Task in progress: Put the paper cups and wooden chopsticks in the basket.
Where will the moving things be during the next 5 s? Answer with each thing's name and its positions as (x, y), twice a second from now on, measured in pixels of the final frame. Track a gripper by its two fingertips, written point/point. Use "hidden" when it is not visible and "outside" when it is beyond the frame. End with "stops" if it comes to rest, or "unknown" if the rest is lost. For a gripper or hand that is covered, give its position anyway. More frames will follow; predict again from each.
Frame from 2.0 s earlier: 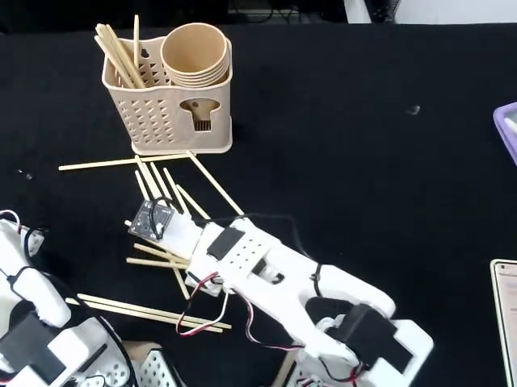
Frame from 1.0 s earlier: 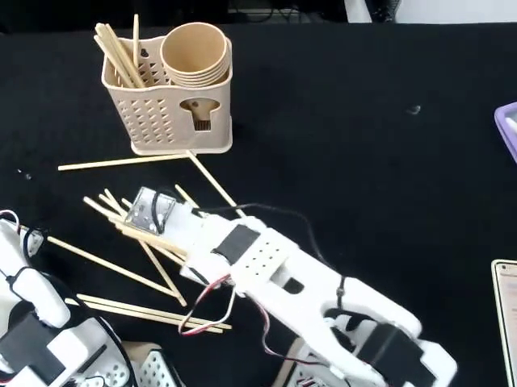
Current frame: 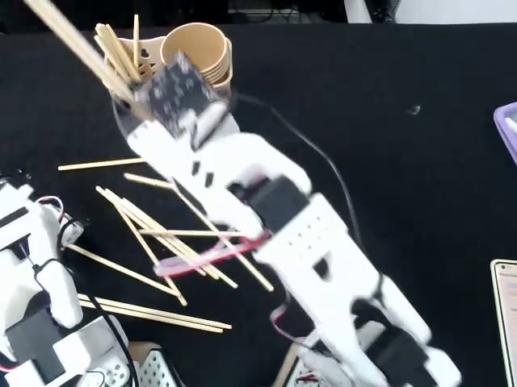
wooden chopstick: (93, 60) (117, 32) (128, 47) (129, 64) (129, 71) stops
wooden chopstick: (113, 82) (123, 40) (136, 52) (150, 62) (155, 66) stops
wooden chopstick: (212, 234) (209, 252) (209, 267) (209, 266) (209, 266) (209, 266) (209, 266) (209, 266) (209, 266) (212, 260) (219, 246)
wooden chopstick: (145, 248) (145, 248) (145, 248) (145, 248) (145, 248) (145, 248) (145, 248) (145, 248) (145, 248) (149, 245) (154, 239)
wooden chopstick: (111, 265) (111, 265) (111, 265) (111, 265) (112, 266) (113, 266) (113, 267) (112, 268) (110, 269) (130, 264) (171, 252)
wooden chopstick: (154, 311) (154, 311) (154, 311) (154, 311) (154, 311) (154, 311) (154, 311) (154, 311) (154, 311) (160, 292) (174, 258)
wooden chopstick: (144, 315) (144, 315) (144, 315) (144, 315) (144, 315) (144, 315) (144, 315) (144, 315) (144, 315) (140, 286) (135, 240)
left gripper: (44, 246)/(53, 240) (50, 244)/(59, 239) (50, 244)/(59, 239) (50, 244)/(59, 239) (50, 244)/(59, 239) (50, 244)/(59, 239) (49, 245)/(58, 239) (40, 249)/(48, 244) (25, 256)/(33, 250) (19, 258)/(27, 252) (19, 258)/(27, 252)
right gripper: (125, 106)/(135, 98) (100, 18)/(111, 10) (111, 23)/(121, 15) (119, 31)/(142, 22) (135, 61)/(160, 50) (156, 106)/(177, 93) (174, 185)/(193, 167) (175, 286)/(191, 258) (161, 319)/(171, 286) (162, 295)/(175, 263) (173, 258)/(193, 230)

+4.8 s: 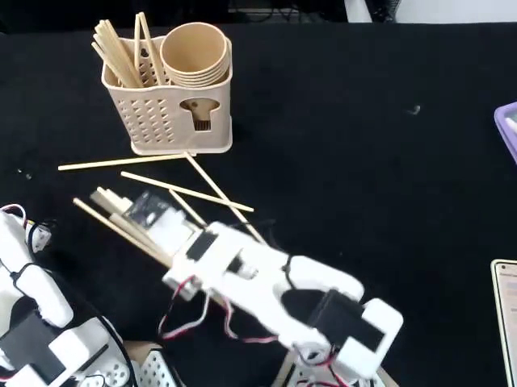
wooden chopstick: (220, 240) (220, 240) (220, 240) (217, 240) (207, 239) (196, 222) (194, 211) (197, 211) (205, 214) stops
wooden chopstick: (217, 252) (222, 238) (214, 227) (212, 240) (205, 240) (199, 227) (200, 222) (202, 224) stops
wooden chopstick: (179, 243) (182, 239) (182, 239) (182, 239) (179, 240) (183, 230) (206, 236) (211, 241) stops
wooden chopstick: (162, 234) (166, 232) (166, 232) (170, 234) (171, 239) (183, 229) (192, 226) (210, 256) (214, 264) stops
wooden chopstick: (152, 231) (164, 226) (164, 226) (164, 226) (165, 231) (159, 199) (135, 159) (103, 101) (107, 82) (109, 82) (122, 119)
wooden chopstick: (153, 242) (155, 234) (155, 234) (155, 234) (161, 242) (176, 218) (165, 185) (158, 155) (148, 133) (146, 133) (163, 167)
wooden chopstick: (166, 256) (179, 246) (179, 246) (179, 246) (173, 249) (186, 231) (174, 197) (144, 152) (126, 116) (119, 111) (140, 152)
wooden chopstick: (170, 263) (182, 252) (179, 252) (166, 254) (161, 252) (186, 230) (168, 195) (134, 148) (115, 113) (110, 108) (133, 150)
wooden chopstick: (134, 241) (136, 238) (134, 239) (134, 239) (142, 237) (170, 224) (153, 194) (117, 143) (96, 107) (91, 101) (120, 145)
left gripper: (19, 258)/(27, 252) (19, 258)/(27, 252) (19, 258)/(27, 252) (19, 258)/(27, 252) (19, 258)/(27, 252) (19, 258)/(27, 252) (19, 258)/(27, 252) (23, 256)/(31, 250) (29, 254)/(37, 248) stops
right gripper: (171, 263)/(191, 235) (176, 250)/(197, 223) (160, 255)/(184, 224) (153, 254)/(178, 226) (158, 248)/(168, 236) (173, 226)/(180, 217) (166, 198)/(173, 188) (145, 161)/(154, 151) (134, 134)/(144, 123) (133, 130)/(144, 119) (149, 165)/(159, 155)

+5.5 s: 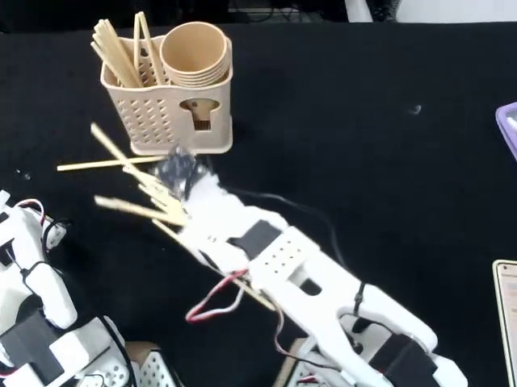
wooden chopstick: (202, 227) (202, 227) (212, 228) (223, 229) stops
wooden chopstick: (211, 241) (211, 241) (213, 235) (215, 228) (215, 239) (212, 239) (212, 239) (212, 239) (217, 244) (228, 250) (230, 249)
wooden chopstick: (214, 264) (215, 263) (228, 268) (241, 273) (230, 264) (226, 262) (225, 261) (225, 263) (228, 268) (233, 269) (242, 258)
wooden chopstick: (144, 179) (192, 230) (192, 235) (192, 239) (184, 252) (198, 270) (198, 263) (212, 264) (218, 268) (202, 252) (198, 248)
wooden chopstick: (190, 219) (206, 242) (200, 243) (194, 244) (190, 262) (200, 268) (194, 263) (217, 262) (220, 264) (206, 254) (206, 253)
wooden chopstick: (179, 221) (187, 250) (189, 248) (191, 245) (171, 252) (178, 258) (176, 257) (176, 258) (179, 258) (179, 258) (186, 248)
wooden chopstick: (174, 219) (202, 251) (196, 250) (191, 250) (166, 250) (173, 263) stops
wooden chopstick: (168, 219) (204, 251) (194, 255) (184, 259) (174, 267) (175, 276) (176, 270) (184, 268) (183, 279) stops
right gripper: (176, 223)/(184, 213) (197, 253)/(210, 237) (197, 257)/(208, 243) (197, 261)/(207, 248) (186, 264)/(199, 246) (194, 273)/(210, 250) (189, 267)/(203, 248) (205, 264)/(217, 247) (202, 263)/(216, 243) (191, 260)/(208, 239) (201, 252)/(208, 244)

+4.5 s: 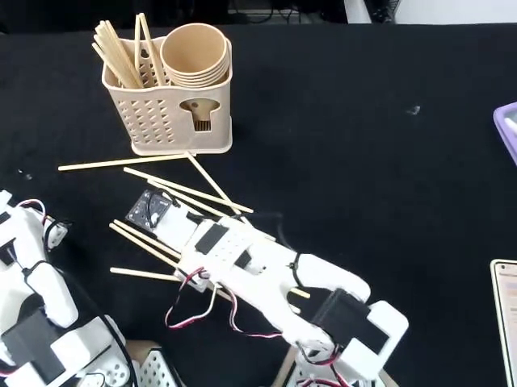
wooden chopstick: (233, 269) (242, 258) (246, 253) hidden hidden (246, 253) stops
wooden chopstick: (202, 252) (198, 248) (179, 219) (145, 173) (106, 88) (110, 33) (117, 28) (139, 53) (152, 68) stops
wooden chopstick: (206, 254) (206, 253) (222, 250) (196, 215) (161, 148) (140, 77) (133, 56) (128, 78) (125, 91) stops
wooden chopstick: (179, 258) (186, 248) (189, 257) stops
right gripper: (191, 260)/(208, 239) (201, 252)/(208, 244) (191, 235)/(196, 228) (163, 196)/(170, 189) (122, 112)/(132, 105) (94, 17)/(105, 10) (92, 6)/(105, 0) (119, 34)/(140, 23) (158, 70)/(183, 56) (201, 127)/(223, 110) (197, 202)/(218, 181)

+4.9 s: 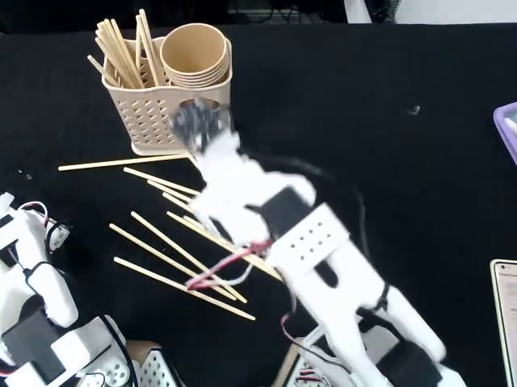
wooden chopstick: (225, 231) (225, 231) (225, 231) (225, 231) (228, 235) (228, 244) (229, 264) (232, 264) (231, 266) (218, 247) (230, 255)
wooden chopstick: (230, 249) (229, 250) (228, 251) (225, 246) (225, 242) (217, 243) (215, 241) (219, 245) (217, 246) (222, 234) (217, 248)
right gripper: (195, 198)/(217, 177) (202, 218)/(222, 196) (209, 238)/(227, 216) (210, 238)/(220, 225) (214, 241)/(224, 229) (210, 242)/(224, 225) (211, 239)/(218, 230) (213, 244)/(222, 233) (213, 244)/(221, 234) (199, 226)/(213, 208) (200, 255)/(215, 235)

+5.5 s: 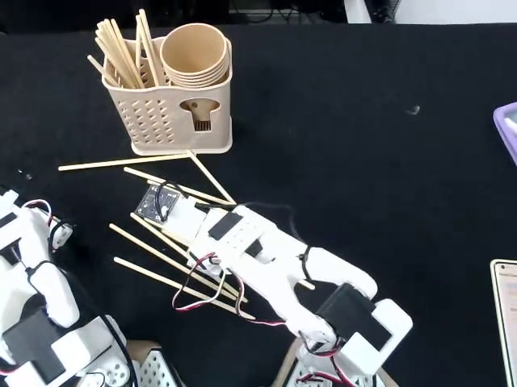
wooden chopstick: (228, 255) (226, 255) (223, 254) (216, 245) (209, 264) stops
wooden chopstick: (212, 252) (208, 255) (211, 248) (211, 230) (222, 253) (220, 252) (220, 244) (213, 239) (205, 236) stops
wooden chopstick: (244, 253) (244, 253) (244, 253) (239, 240) (224, 224) (236, 236) (242, 242) (241, 245) (232, 253) (228, 250) (234, 248)
right gripper: (202, 254)/(215, 237) (202, 255)/(209, 245) (197, 244)/(203, 236) (182, 212)/(190, 203) (193, 217)/(205, 201) (200, 228)/(216, 209) (201, 227)/(216, 209) (204, 235)/(216, 220) (206, 238)/(214, 229) stops

